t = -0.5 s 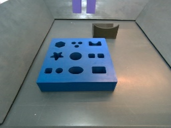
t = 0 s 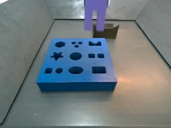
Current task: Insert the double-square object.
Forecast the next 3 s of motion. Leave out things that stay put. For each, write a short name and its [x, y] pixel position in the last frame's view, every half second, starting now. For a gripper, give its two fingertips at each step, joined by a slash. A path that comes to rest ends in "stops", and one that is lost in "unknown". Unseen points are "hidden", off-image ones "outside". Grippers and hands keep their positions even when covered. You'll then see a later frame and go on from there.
purple double-square peg: [95, 13] [97, 23] [99, 34] [100, 41] [98, 43] [100, 47] [98, 52]
gripper: [103, 4]/[88, 4] [106, 24]/[94, 25] [107, 35]/[96, 35] [105, 41]/[94, 41] [103, 42]/[91, 41] [104, 47]/[93, 46] [103, 52]/[92, 52]

